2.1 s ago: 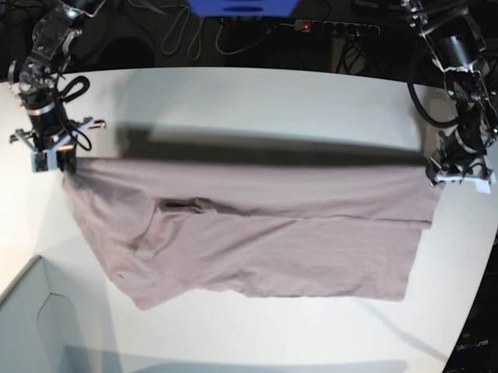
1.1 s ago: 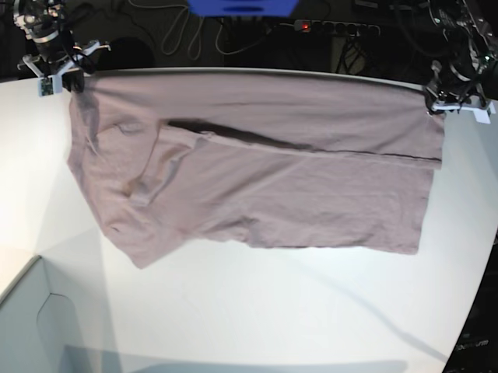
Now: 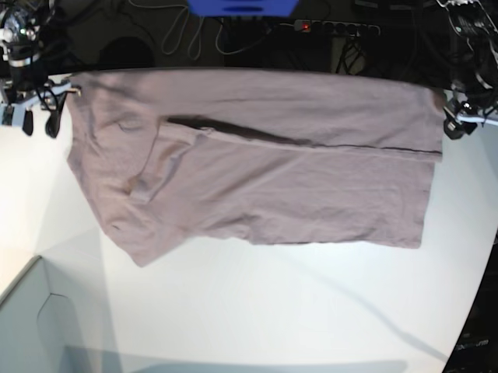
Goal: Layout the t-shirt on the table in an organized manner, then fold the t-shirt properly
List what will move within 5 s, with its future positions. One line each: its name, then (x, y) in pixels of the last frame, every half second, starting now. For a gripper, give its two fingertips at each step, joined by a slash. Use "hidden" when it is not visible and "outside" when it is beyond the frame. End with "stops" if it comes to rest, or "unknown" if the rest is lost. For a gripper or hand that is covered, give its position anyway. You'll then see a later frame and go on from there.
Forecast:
mauve t-shirt: (251, 159) (251, 159) (251, 159) (251, 159) (251, 159) (251, 159) (254, 159) (253, 148) (251, 132) (251, 128) (251, 127)
robot's left gripper: (464, 119)/(451, 133) (474, 175)/(458, 193) (464, 199)/(446, 216) (431, 221)/(410, 234) (420, 222)/(401, 231) (412, 223)/(411, 224) (416, 233)/(416, 233) (439, 222)/(439, 222) (432, 173)/(431, 174) (428, 155)/(427, 156) (428, 154)/(427, 154)
robot's right gripper: (54, 134)/(33, 132) (106, 231)/(83, 233) (117, 238)/(97, 236) (109, 226)/(107, 226) (109, 224)/(108, 224) (109, 227)/(107, 227) (104, 242)/(102, 242) (80, 221)/(78, 221) (82, 160)/(81, 160) (94, 146)/(92, 146) (96, 144)/(94, 143)

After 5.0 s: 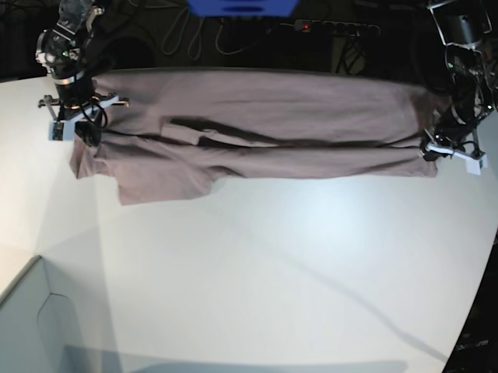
robot's left gripper: (428, 154)/(427, 154) (428, 154)/(427, 154) (429, 153)/(425, 156) (429, 153)/(425, 156) (429, 153)/(425, 156) (434, 152)/(419, 164) (443, 148)/(428, 163) (455, 149)/(440, 166) (468, 182)/(450, 198) (451, 171)/(431, 186) (441, 178)/(440, 178)
robot's right gripper: (96, 144)/(94, 143) (96, 144)/(94, 143) (96, 144)/(94, 143) (97, 144)/(95, 143) (97, 144)/(95, 144) (101, 142)/(90, 141) (91, 162)/(72, 161) (116, 179)/(95, 181) (116, 180)/(95, 182) (115, 180)/(94, 181) (115, 188)/(95, 189)

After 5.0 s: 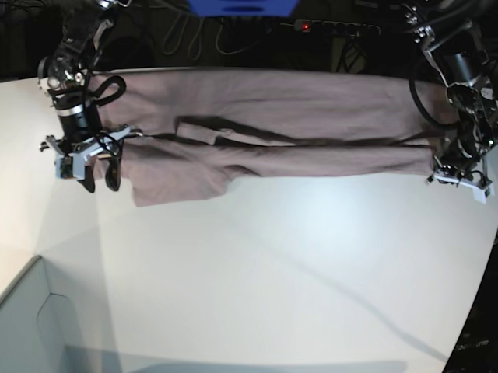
mauve t-shirt: (260, 127) (263, 128) (266, 131) (266, 131) (266, 131) (266, 131) (267, 141) (268, 161) (267, 164) (270, 158) (272, 148)
robot's left gripper: (441, 178)/(440, 178) (446, 185)/(445, 186) (451, 198)/(450, 198) (451, 198)/(450, 198) (447, 197)/(446, 198) (445, 197)/(444, 197) (452, 227)/(451, 227) (443, 239)/(442, 239) (445, 245)/(444, 245) (446, 228)/(445, 229) (448, 228)/(447, 228)
robot's right gripper: (115, 188)/(95, 189) (133, 213)/(114, 213) (163, 217)/(143, 220) (161, 211)/(136, 214) (147, 206)/(123, 208) (140, 198)/(138, 198) (125, 248)/(124, 248) (121, 272)/(120, 272) (145, 278)/(143, 279) (140, 249)/(138, 250) (143, 184)/(141, 184)

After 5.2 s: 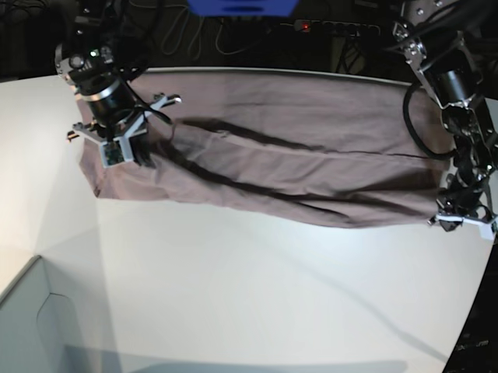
mauve t-shirt: (272, 144) (270, 139) (268, 135) (267, 132) (265, 130) (268, 132) (272, 132) (269, 130) (267, 129) stops
robot's left gripper: (448, 225)/(447, 226) (446, 217)/(446, 217) (459, 209)/(459, 210) (463, 182)/(462, 183) (452, 175)/(452, 175) (461, 198)/(460, 198) (461, 211)/(460, 211) (463, 188)/(462, 188) (450, 162)/(449, 162) (456, 153)/(441, 161) (462, 152)/(440, 163)
robot's right gripper: (147, 160)/(145, 161) (147, 131)/(144, 132) (159, 117)/(157, 118) (158, 115)/(156, 116) (125, 115)/(123, 115) (139, 108)/(137, 108) (144, 100)/(142, 101) (138, 103)/(136, 103) (139, 105)/(137, 106) (138, 105)/(136, 105) (144, 101)/(142, 101)

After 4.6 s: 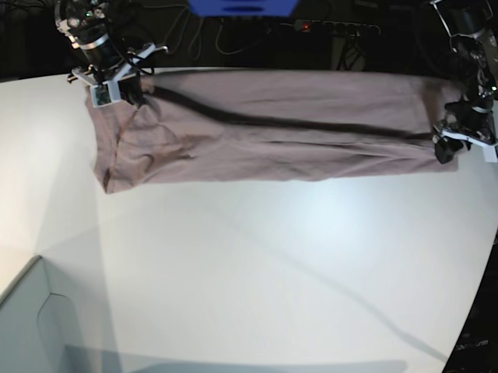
mauve t-shirt: (267, 127) (267, 127) (267, 127) (267, 127) (267, 131) (264, 153) (238, 155) (232, 151) stops
robot's left gripper: (459, 152)/(442, 160) (463, 153)/(440, 165) (465, 130)/(446, 144) (454, 128)/(437, 139) (437, 153)/(435, 154) (428, 209)/(425, 209) (335, 208)/(332, 208) (261, 190)/(259, 189) (248, 184)/(246, 183) (253, 181)/(229, 174) (302, 182)/(277, 180)
robot's right gripper: (139, 101)/(137, 101) (144, 100)/(142, 101) (144, 100)/(142, 101) (145, 105)/(143, 105) (144, 110)/(142, 110) (161, 121)/(160, 121) stops

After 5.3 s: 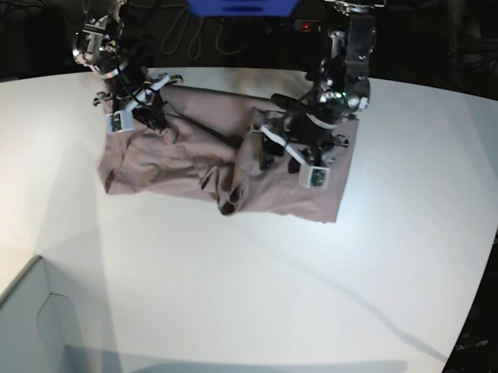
mauve t-shirt: (231, 151) (228, 151) (214, 149) (215, 149) (219, 149) (222, 150) (221, 153) (236, 153) (271, 150) (285, 148) (290, 148)
robot's left gripper: (289, 168)/(265, 165) (213, 134)/(191, 122) (314, 170)/(293, 164) (398, 172)/(379, 175) (400, 175)/(381, 179) (400, 167)/(382, 171) (400, 161)/(382, 166) (401, 157)/(384, 163) (390, 157)/(372, 161) (367, 165)/(350, 170) (367, 167)/(350, 172)
robot's right gripper: (159, 121)/(157, 122) (156, 122)/(154, 123) (143, 126)/(126, 128) (109, 159)/(86, 157) (117, 146)/(93, 144) (132, 151)/(127, 151) (120, 176)/(117, 176) (177, 189)/(173, 190) (278, 175)/(275, 177) (311, 160)/(309, 163) (340, 154)/(338, 157)

